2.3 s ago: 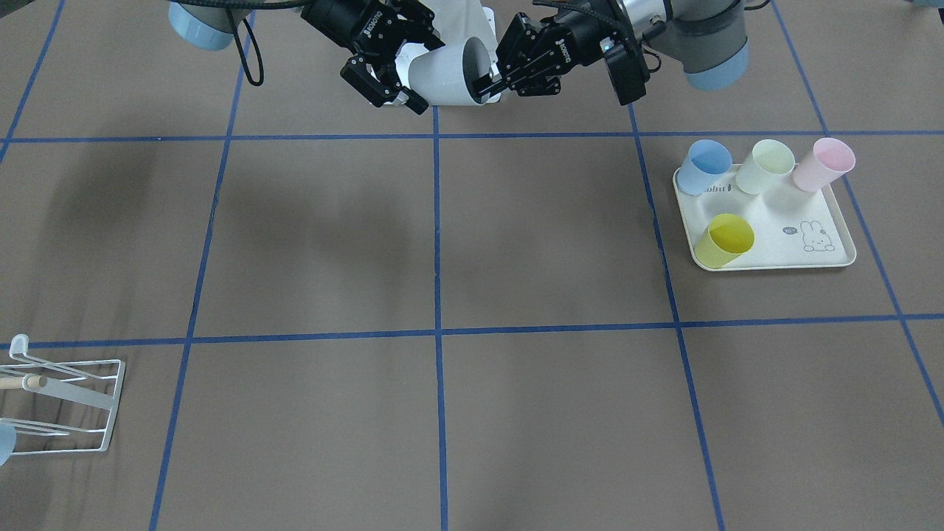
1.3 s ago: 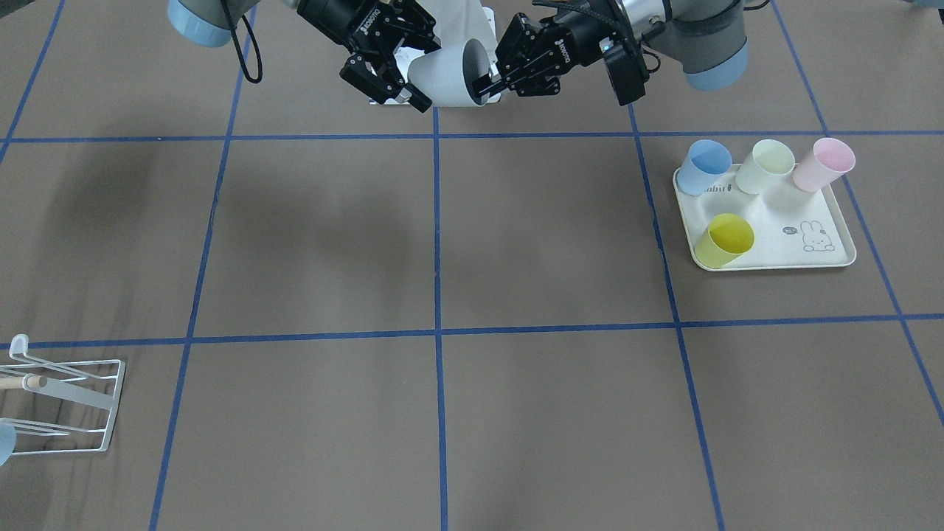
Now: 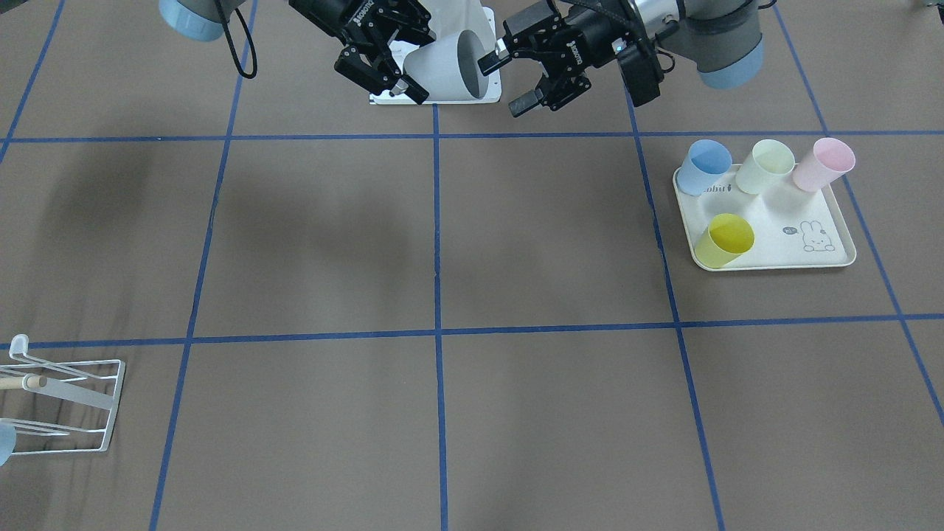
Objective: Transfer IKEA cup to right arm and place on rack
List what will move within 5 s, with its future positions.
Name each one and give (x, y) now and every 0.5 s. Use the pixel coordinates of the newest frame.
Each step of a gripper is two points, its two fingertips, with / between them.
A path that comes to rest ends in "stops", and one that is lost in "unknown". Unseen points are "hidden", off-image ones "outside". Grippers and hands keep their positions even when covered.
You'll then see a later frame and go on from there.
grey cup: (444, 66) (340, 132) (235, 198) hidden hidden hidden hidden (0, 425) stops
robot's left gripper: (511, 111)/(483, 71) (585, 150)/(549, 113) (634, 164)/(595, 129) stops
robot's right gripper: (447, 64)/(428, 99) (385, 108)/(358, 143) (253, 178)/(212, 213) (110, 252)/(66, 288) outside outside outside outside outside outside outside

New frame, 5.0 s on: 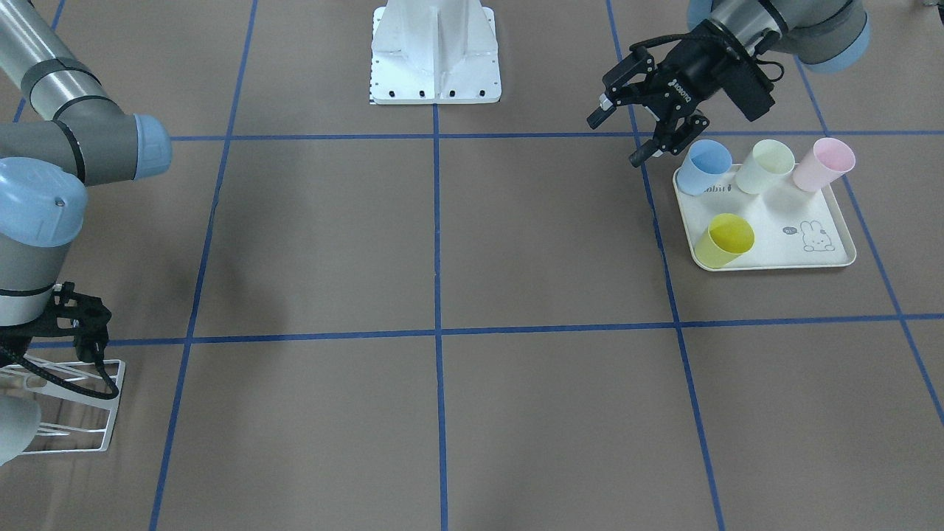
grey cup: (3, 428) (13, 432) (23, 436) stops
robot's left gripper: (631, 162)/(592, 127) (630, 162)/(591, 126) (637, 163)/(597, 127) (703, 178)/(656, 142) (742, 193)/(691, 161) (762, 209)/(711, 183) (786, 235)/(735, 218) (789, 247)/(742, 234) (770, 248)/(735, 237) (751, 246)/(734, 240) (744, 244)/(743, 243)
robot's right gripper: outside outside outside (38, 318)/outside (192, 245)/(119, 280) (313, 194)/(250, 224) (330, 185)/(269, 216) stops

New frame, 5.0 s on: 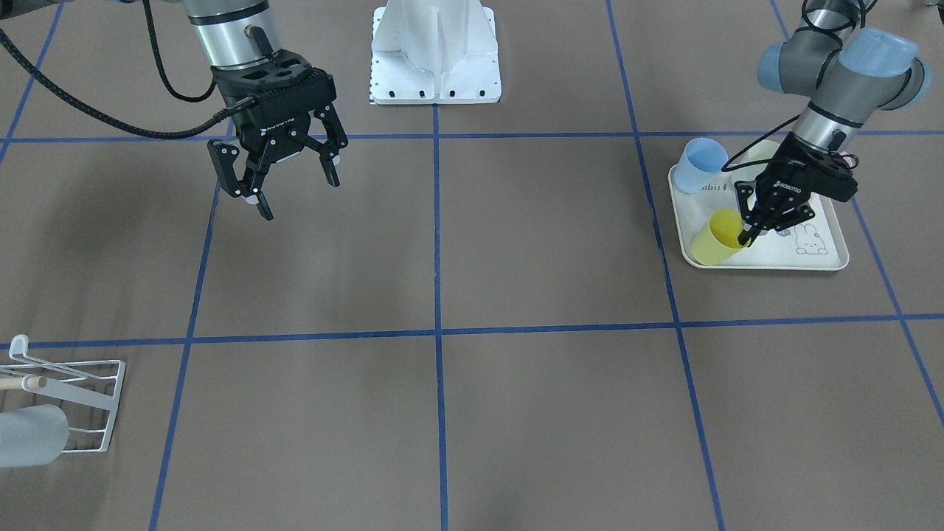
yellow cup: (718, 237) (693, 204) (668, 171) (639, 139) (590, 115) (540, 91) (494, 68) (487, 70) (482, 70) (481, 67) (469, 70)
robot's left gripper: (744, 244)/(742, 243) (756, 240)/(755, 240) (739, 203)/(738, 202) (656, 146)/(655, 145) (553, 97)/(552, 96) (521, 86)/(520, 85) (519, 89)/(518, 88) (516, 94)/(515, 93) (505, 92)/(504, 91) (504, 91)/(503, 90) (514, 96)/(498, 75)
robot's right gripper: (332, 186)/(272, 217) (337, 184)/(278, 215) (375, 166)/(324, 200) (429, 130)/(388, 167) (464, 109)/(431, 149) (478, 87)/(450, 128) (484, 73)/(458, 115) (487, 64)/(461, 106) (488, 64)/(463, 104) (485, 66)/(466, 97) (484, 65)/(466, 96)

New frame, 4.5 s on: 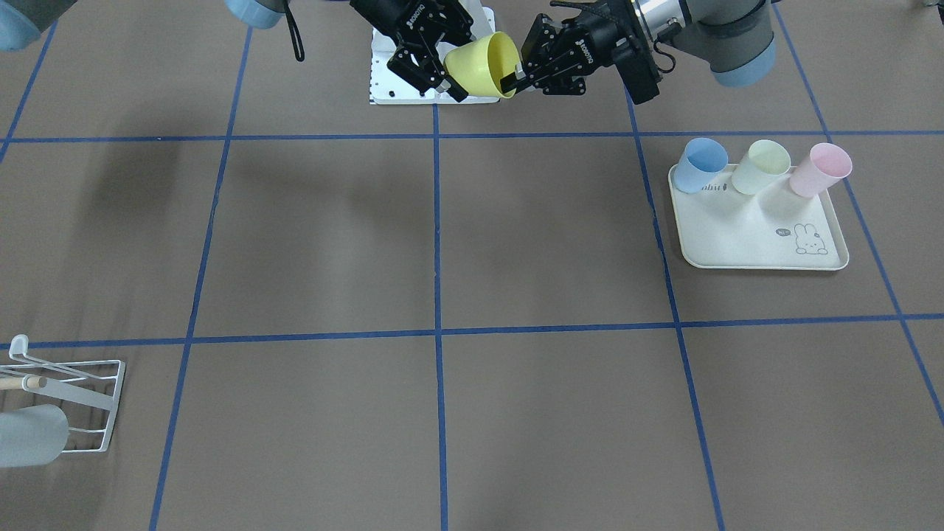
yellow cup: (481, 66) (469, 70) (457, 74) (433, 83) (324, 133) (195, 189) (74, 242) hidden hidden hidden hidden
robot's left gripper: (504, 91)/(503, 90) (515, 97)/(498, 73) (555, 116)/(524, 75) (611, 144)/(577, 105) (630, 150)/(595, 112) (650, 154)/(614, 117) stops
robot's right gripper: (485, 66)/(466, 97) (484, 65)/(466, 96) (479, 66)/(460, 97) (439, 76)/(416, 105) (330, 117)/(298, 149) (205, 171)/(170, 204) (54, 226)/(24, 262) outside outside outside outside

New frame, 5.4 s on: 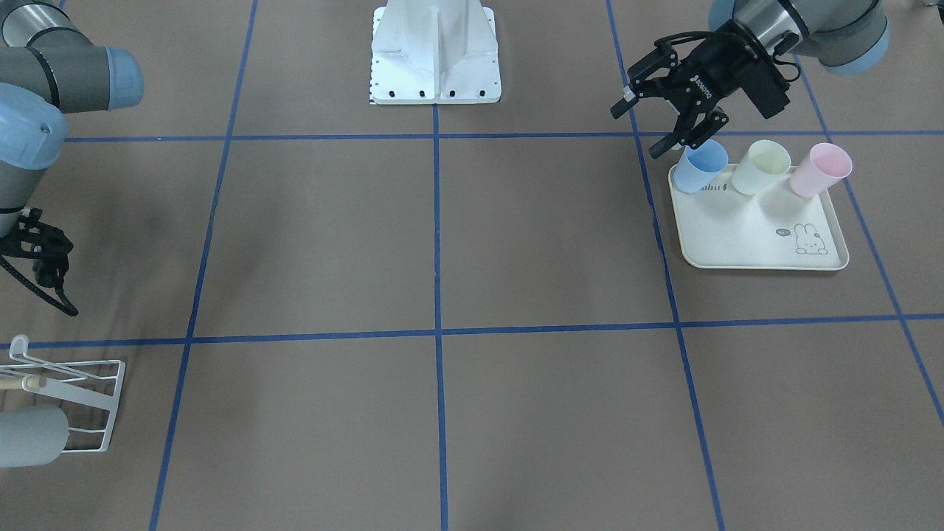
robot's left gripper: (650, 154)/(614, 117) (650, 154)/(614, 117) (649, 154)/(613, 117) (649, 154)/(614, 117) (649, 154)/(613, 117) (653, 155)/(617, 118) (724, 168)/(681, 133) (782, 185)/(733, 157) (829, 194)/(775, 173) (892, 172)/(835, 155) (901, 168)/(848, 152)
robot's right gripper: outside outside outside outside outside outside (8, 291)/outside (143, 242)/(85, 275) (225, 196)/(166, 225) (235, 191)/(178, 220) (236, 191)/(179, 220)

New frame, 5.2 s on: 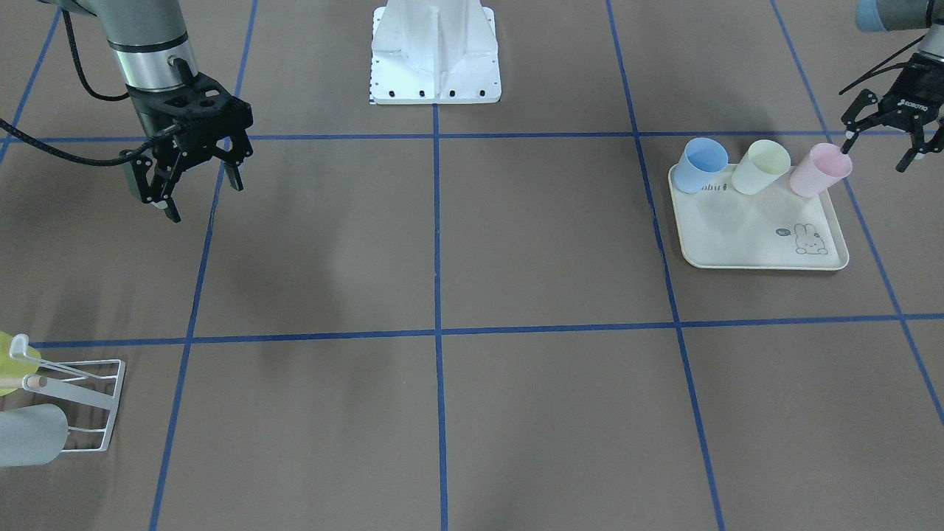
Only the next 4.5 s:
pink cup: (820, 170) (820, 170) (817, 169) (816, 165) (816, 158) (818, 150) (778, 119) (713, 73) (603, 52) (516, 38)
robot's left gripper: (897, 171)/(845, 154) (882, 187)/(833, 170) (850, 184)/(831, 176) (835, 175)/(833, 174) (833, 167)/(832, 166) (856, 161)/(855, 160) (829, 140)/(828, 140) (748, 93)/(747, 92) (620, 68)/(620, 67) (527, 72)/(527, 71)
robot's right gripper: (236, 190)/(180, 219) (236, 190)/(180, 219) (237, 191)/(181, 220) (237, 191)/(181, 220) (239, 191)/(183, 220) (252, 188)/(197, 219) (297, 173)/(248, 207) (360, 141)/(320, 179) (405, 123)/(376, 165) (425, 105)/(399, 147)

